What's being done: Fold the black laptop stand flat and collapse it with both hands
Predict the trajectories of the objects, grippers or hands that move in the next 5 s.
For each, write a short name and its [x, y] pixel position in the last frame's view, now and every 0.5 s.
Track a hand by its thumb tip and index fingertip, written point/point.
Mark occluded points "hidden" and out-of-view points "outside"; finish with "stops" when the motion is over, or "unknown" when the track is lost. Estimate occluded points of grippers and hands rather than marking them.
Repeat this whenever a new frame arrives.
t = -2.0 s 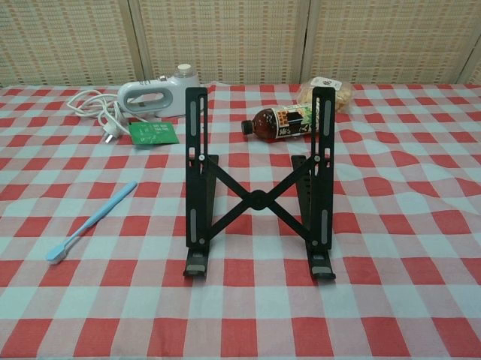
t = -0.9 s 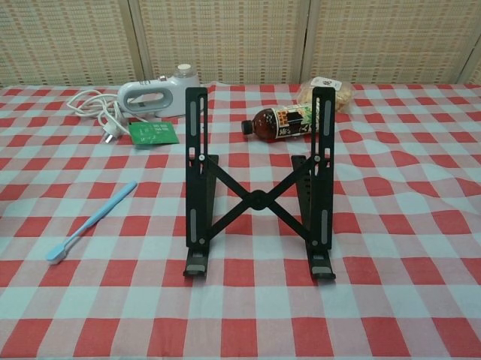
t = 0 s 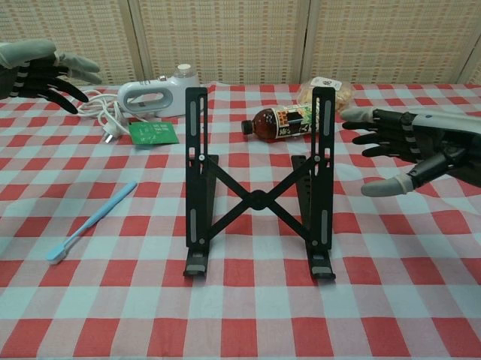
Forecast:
black laptop stand: [259, 187] [243, 190] [210, 199] [209, 199] [204, 205] [201, 212] [201, 214] stops
left robot hand: [54, 47]/[99, 69] [81, 45]/[123, 77] [93, 58]/[136, 95] [103, 58]/[158, 106] [65, 44]/[147, 110] [45, 56]/[141, 125] [54, 67]/[147, 128] [66, 77]/[152, 131] [72, 110]/[148, 133] [81, 191]/[143, 159] [96, 240]/[141, 199]
right robot hand: [362, 191]/[340, 115] [301, 184]/[304, 111] [271, 199]/[274, 130] [290, 201]/[268, 121] [313, 193]/[271, 97] [292, 243]/[241, 140] [294, 271]/[241, 168] [296, 267]/[248, 183] [302, 249]/[252, 178] [312, 186]/[256, 115] [321, 156]/[269, 91]

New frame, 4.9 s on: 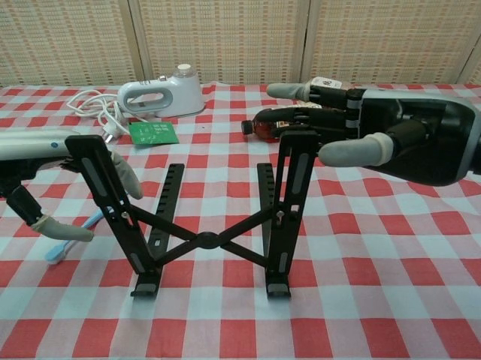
black laptop stand: [201, 218] [201, 218] [201, 218] [201, 218] [201, 217] [200, 216] [199, 214] [199, 214] [199, 214] [207, 203] [216, 224]
left robot hand: [92, 236]/[140, 196] [108, 254]/[147, 210] [126, 259]/[154, 217] [135, 255]/[156, 218] [136, 253]/[156, 217] [133, 252]/[156, 217] [123, 243]/[154, 207] [98, 220]/[145, 160] [67, 181]/[114, 115] [59, 163]/[103, 96] [65, 139]/[105, 76]
right robot hand: [319, 155]/[268, 90] [325, 163]/[272, 97] [328, 167]/[275, 102] [329, 169]/[277, 104] [331, 174]/[278, 107] [334, 182]/[280, 109] [329, 198]/[277, 112] [300, 236]/[251, 128] [263, 209]/[237, 118] [247, 175]/[238, 102] [284, 64]/[319, 0]

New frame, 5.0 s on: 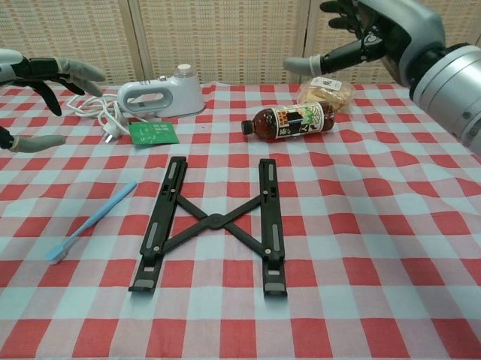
black laptop stand: [216, 224] [216, 224] [216, 224] [216, 224] [216, 224] [215, 224] [212, 223] [212, 222] [211, 220] [210, 225] [204, 228]
left robot hand: [65, 139]/[105, 76] [116, 153]/[162, 101] [135, 176]/[183, 129] [148, 192]/[197, 149] [150, 196]/[200, 153] [150, 199]/[198, 155] [154, 201]/[201, 155] [157, 201]/[206, 153] [168, 202]/[215, 152] [173, 199]/[217, 147] [141, 171]/[182, 117]
right robot hand: [284, 64]/[319, 0] [310, 179]/[243, 66] [310, 204]/[235, 114] [310, 221]/[232, 149] [303, 231]/[228, 166] [286, 238]/[212, 175] [281, 237]/[205, 174] [273, 234]/[198, 169] [259, 229]/[186, 160] [250, 233]/[172, 165] [253, 252]/[159, 192]

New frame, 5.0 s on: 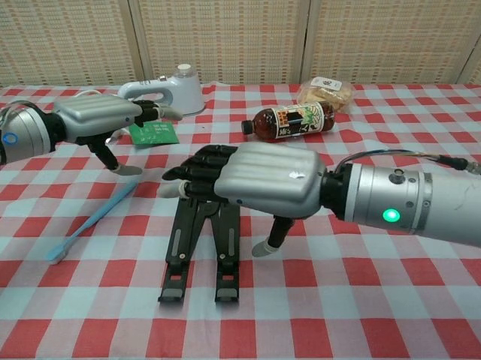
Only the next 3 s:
left robot hand: [141, 171]/[182, 117] [118, 162]/[156, 106] [111, 160]/[148, 104] [107, 158]/[142, 103] [107, 159]/[142, 103] [101, 154]/[135, 97] [96, 151]/[129, 92]
right robot hand: [253, 252]/[159, 192] [265, 260]/[163, 225] [256, 257]/[162, 231] [248, 254]/[163, 236] [235, 247]/[177, 238] [243, 230]/[170, 202] [251, 218]/[161, 175]

